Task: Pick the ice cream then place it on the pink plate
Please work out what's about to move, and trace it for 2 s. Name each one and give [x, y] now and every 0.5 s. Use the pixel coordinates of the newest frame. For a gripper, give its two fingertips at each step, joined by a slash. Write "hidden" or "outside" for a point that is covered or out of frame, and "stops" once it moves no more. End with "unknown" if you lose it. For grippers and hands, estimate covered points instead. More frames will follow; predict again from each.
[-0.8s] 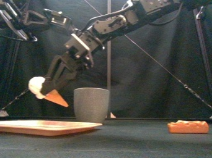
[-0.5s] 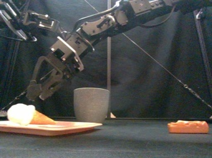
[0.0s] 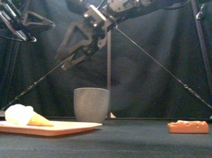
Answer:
right gripper: [58, 60]/[64, 69] [103, 34]/[106, 38] [141, 17]/[142, 19] [158, 18]/[158, 19] [158, 21]/[159, 23]

